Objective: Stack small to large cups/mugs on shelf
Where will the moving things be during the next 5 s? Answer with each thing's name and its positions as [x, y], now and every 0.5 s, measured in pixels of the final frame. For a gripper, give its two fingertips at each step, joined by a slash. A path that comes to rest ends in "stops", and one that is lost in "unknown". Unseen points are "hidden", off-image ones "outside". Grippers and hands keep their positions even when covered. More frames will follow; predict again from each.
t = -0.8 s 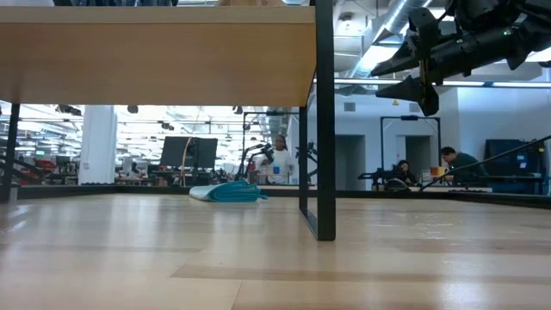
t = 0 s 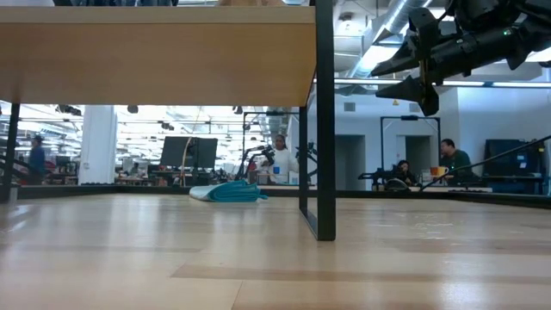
robot's left gripper: outside outside outside outside [116, 3]/outside outside [117, 23]/[118, 22] [126, 28]/[126, 28] [142, 33]/[142, 32] [154, 71]/[155, 70] [146, 78]/[147, 77]
robot's right gripper: [373, 73]/[377, 94] [372, 67]/[375, 89] [379, 41]/[378, 63] [406, 23]/[404, 46] [426, 20]/[426, 39] [430, 23]/[431, 41] [426, 51]/[433, 65] [423, 56]/[433, 68] [423, 57]/[432, 69] [423, 62]/[433, 73] [429, 68]/[439, 79]

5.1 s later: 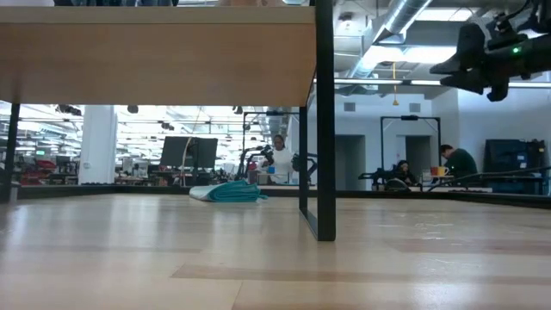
robot's left gripper: [142, 78]/[144, 77] [140, 88]/[141, 87] [144, 105]/[146, 104] stops
robot's right gripper: [430, 70]/[440, 81] [430, 89]/[441, 100] [430, 95]/[441, 106] [431, 112]/[443, 120] stops

